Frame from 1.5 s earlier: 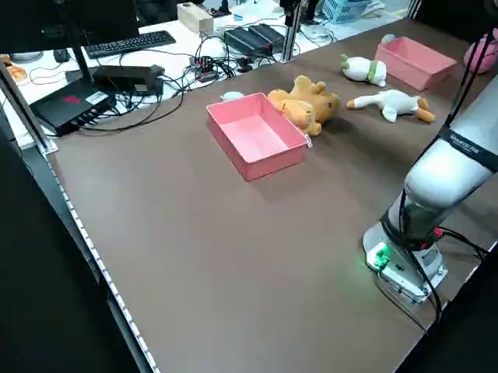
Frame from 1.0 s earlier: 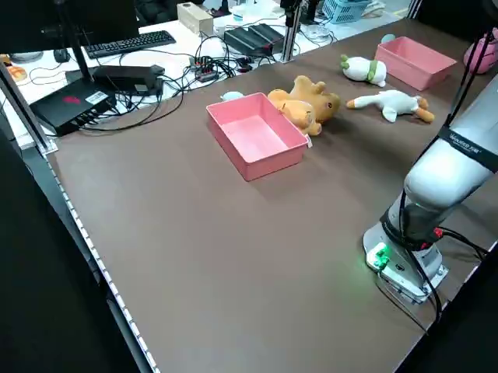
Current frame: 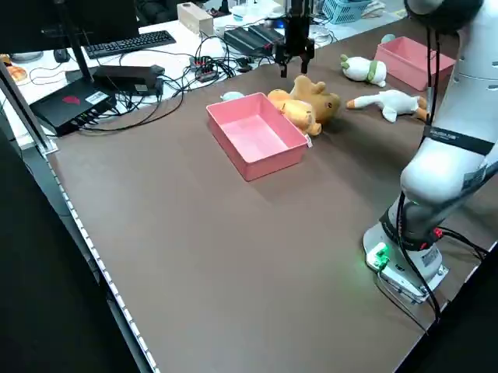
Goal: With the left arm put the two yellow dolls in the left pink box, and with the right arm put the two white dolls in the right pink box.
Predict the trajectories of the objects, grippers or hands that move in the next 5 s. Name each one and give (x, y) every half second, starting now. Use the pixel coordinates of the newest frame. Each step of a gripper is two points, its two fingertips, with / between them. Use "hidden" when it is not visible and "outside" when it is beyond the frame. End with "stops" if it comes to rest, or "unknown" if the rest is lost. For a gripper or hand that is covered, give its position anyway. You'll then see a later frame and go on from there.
yellow plush doll with purple trim: (314, 100) (315, 101) (315, 101) (314, 99) (313, 91) (293, 93) (268, 99) (259, 111) (257, 126) (255, 141) (255, 141)
white and green plush doll: (363, 70) (363, 70) (363, 70) (363, 70) (363, 70) (363, 70) (363, 70) (379, 66) (399, 60) (419, 55) (421, 57)
pink plastic box: (256, 135) (256, 135) (256, 135) (255, 136) (252, 139) (250, 141) stops
left gripper: (283, 77)/(304, 73) (290, 83)/(307, 78) (297, 89)/(311, 83) (301, 90)/(312, 83) (299, 80)/(308, 75) (279, 81)/(290, 75) (252, 84)/(268, 78) (245, 88)/(262, 80) (245, 91)/(262, 83) (246, 93)/(264, 85) (263, 87)/(283, 81)
right gripper: outside outside outside outside (371, 70)/(378, 67) (371, 70)/(377, 67) (371, 69)/(376, 67) (383, 63)/(389, 61) (400, 53)/(408, 54) (416, 45)/(425, 47) outside

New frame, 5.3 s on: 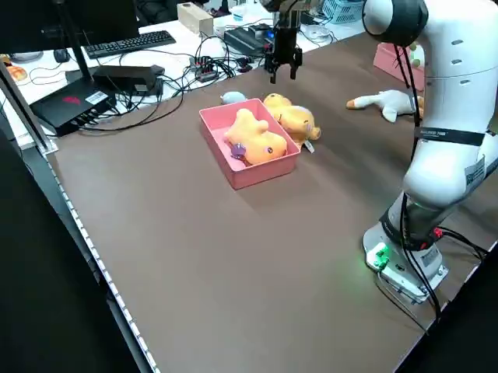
yellow plush doll with purple trim: (255, 141) (255, 141) (255, 141) (255, 141) (255, 141) (255, 141) (255, 141) (256, 145) (258, 149) (259, 153) (260, 153)
yellow plush doll with white tag: (291, 120) (291, 120) (292, 120) (293, 119) (294, 113) (284, 94) (252, 95) (250, 101) (252, 107) (254, 114) (254, 114)
white plush goose: (393, 104) (393, 104) (393, 104) (393, 104) (391, 102) (389, 87) (398, 46) hidden hidden hidden hidden
left gripper: (273, 83)/(293, 78) (271, 93)/(291, 88) (269, 103)/(288, 98) (273, 103)/(286, 100) (279, 93)/(284, 91) (270, 75)/(275, 72) (238, 75)/(245, 72) (234, 83)/(243, 79) (235, 94)/(246, 89) (235, 103)/(249, 97) (231, 90)/(248, 87)
right gripper: outside outside (402, 84)/(417, 88) (402, 93)/(414, 95) (400, 102)/(409, 102) (396, 86)/(403, 86) (404, 44)/(411, 44) outside outside outside outside

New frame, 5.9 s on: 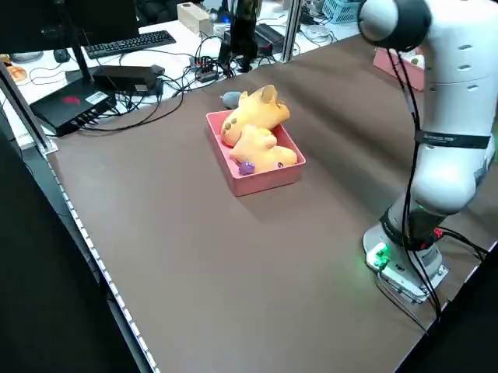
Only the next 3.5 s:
left gripper: (223, 68)/(245, 72) (242, 51)/(263, 51) (261, 34)/(280, 31) (279, 18)/(297, 13) (284, 22)/(304, 16) (289, 26)/(310, 19) stops

